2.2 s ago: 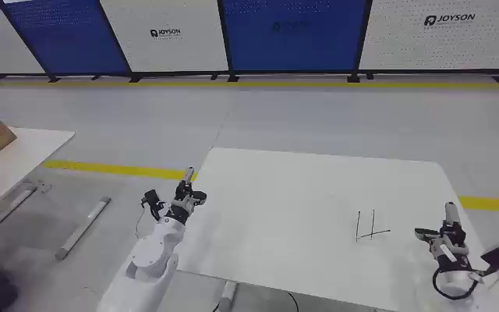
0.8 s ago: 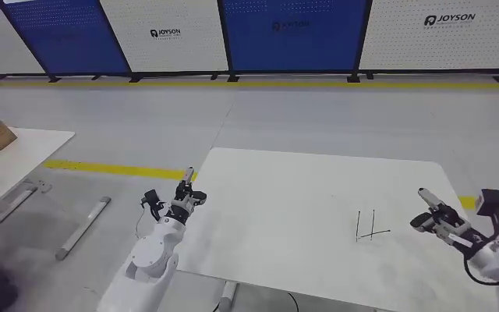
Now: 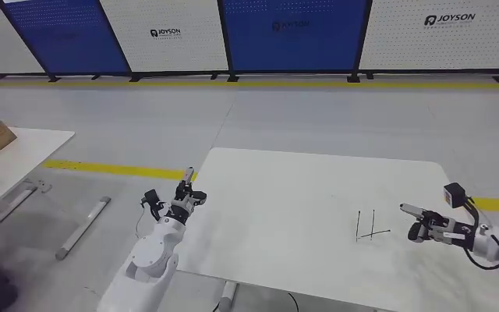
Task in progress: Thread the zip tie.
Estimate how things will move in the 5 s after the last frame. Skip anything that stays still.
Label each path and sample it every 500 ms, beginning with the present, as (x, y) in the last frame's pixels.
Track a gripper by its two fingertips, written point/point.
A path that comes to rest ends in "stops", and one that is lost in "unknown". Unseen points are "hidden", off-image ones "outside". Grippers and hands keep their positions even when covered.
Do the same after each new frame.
black zip tie: (375, 233) (375, 233) (375, 233) (375, 233) (375, 233) (375, 233) (376, 233) (377, 233) (383, 229) (386, 222) (374, 214)
robot's right gripper: (401, 205)/(408, 232) (389, 214)/(398, 236) (382, 220)/(394, 239) (382, 214)/(393, 234) (380, 214)/(391, 234) (381, 220)/(389, 234) (381, 223)/(386, 232) (383, 229)/(384, 229) (398, 222)/(398, 222) (398, 221)/(398, 221) (381, 208)/(381, 208)

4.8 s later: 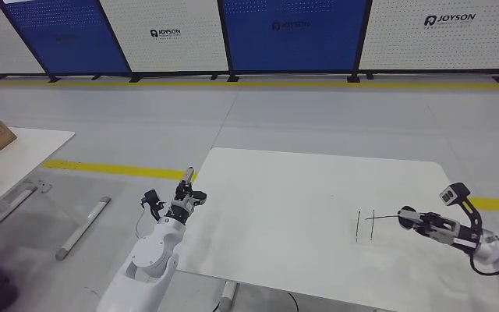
black zip tie: (383, 217) (361, 209) (361, 209) (353, 205) (341, 201) (330, 204) (309, 204) (305, 201) stops
robot's left gripper: (200, 193)/(190, 166) (200, 193)/(190, 166) (223, 183)/(215, 159) (248, 192)/(247, 166) (273, 212)/(278, 183) (279, 217)/(283, 188) (288, 217)/(293, 189) (298, 218)/(303, 192) (297, 212)/(300, 185) (293, 205)/(294, 176) (297, 206)/(298, 182)
robot's right gripper: (397, 213)/(397, 213) (373, 205)/(373, 205) (373, 205)/(373, 205) (373, 205)/(373, 205) (348, 201)/(348, 201) (342, 198)/(342, 198) (319, 202)/(319, 202) (313, 200)/(313, 200) stops

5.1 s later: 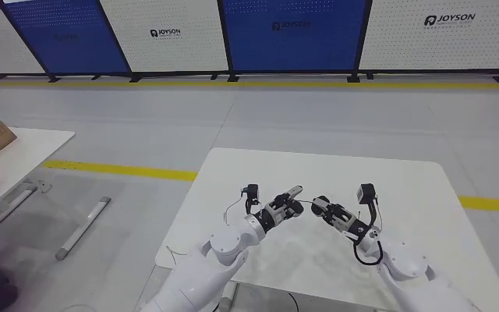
black zip tie: (302, 201) (302, 200) (302, 200) (296, 197) (290, 194) (291, 193) (289, 186) (280, 174) (264, 167) (266, 170) (272, 178)
robot's left gripper: (298, 205)/(300, 184) (303, 196)/(304, 196) (303, 196)/(303, 196) (298, 192)/(298, 192) (290, 189)/(290, 189) (291, 188)/(291, 187) (289, 182)/(289, 182) (279, 168)/(279, 168) (263, 160)/(263, 160) (262, 160)/(262, 160) (274, 177)/(274, 177)
robot's right gripper: (312, 199)/(312, 200) (312, 199)/(312, 200) (312, 200)/(312, 200) (327, 192)/(321, 209) (335, 192)/(324, 211) stops

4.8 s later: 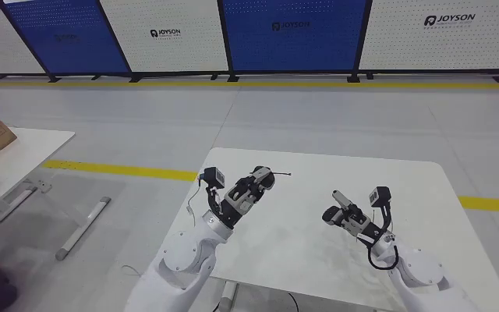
black zip tie: (271, 172) (274, 187) (275, 181) (273, 171) (274, 173) (279, 187) (284, 190) (288, 193) stops
robot's left gripper: (270, 167)/(270, 167) (274, 182)/(274, 182) (274, 174)/(274, 174) (272, 165)/(272, 165) (273, 167)/(273, 167) (279, 182)/(279, 181) (289, 186)/(289, 186) stops
robot's right gripper: (335, 192)/(324, 211) (335, 192)/(324, 211) (335, 192)/(324, 211) (335, 192)/(324, 211) (335, 192)/(324, 211) (335, 192)/(324, 211) (335, 192)/(324, 211) (337, 188)/(333, 206) (356, 183)/(361, 203) (364, 177)/(376, 194) (350, 192)/(379, 200)

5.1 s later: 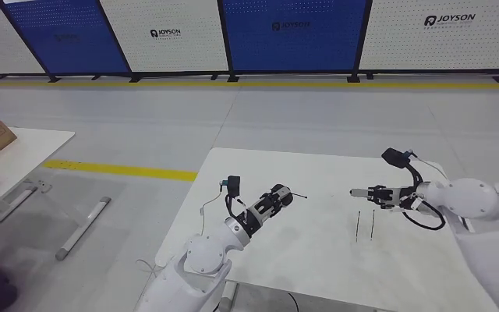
robot's right gripper: (350, 192)/(379, 200) (345, 209)/(379, 211) (339, 215)/(373, 215) (334, 214)/(371, 216) (341, 213)/(377, 221) (350, 217)/(373, 223) (355, 221)/(370, 225) (353, 225)/(367, 228) (350, 226)/(364, 228) (353, 226)/(359, 227) (358, 221)/(359, 221)

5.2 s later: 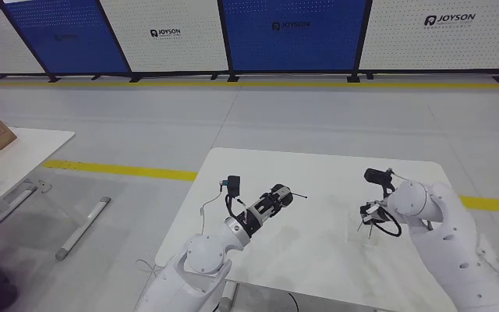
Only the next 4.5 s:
black zip tie: (365, 218) (368, 208) (374, 196) (381, 184) (386, 174) (388, 175) (389, 175) (380, 178) (371, 181) (363, 184)
robot's right gripper: (360, 216)/(361, 216) (366, 204)/(366, 204) (363, 188)/(363, 189) (376, 178)/(377, 178) (388, 170)/(388, 170) (388, 171)/(388, 171) (388, 171)/(388, 171) (389, 170)/(389, 170) (361, 179)/(362, 179) (362, 179)/(362, 179)

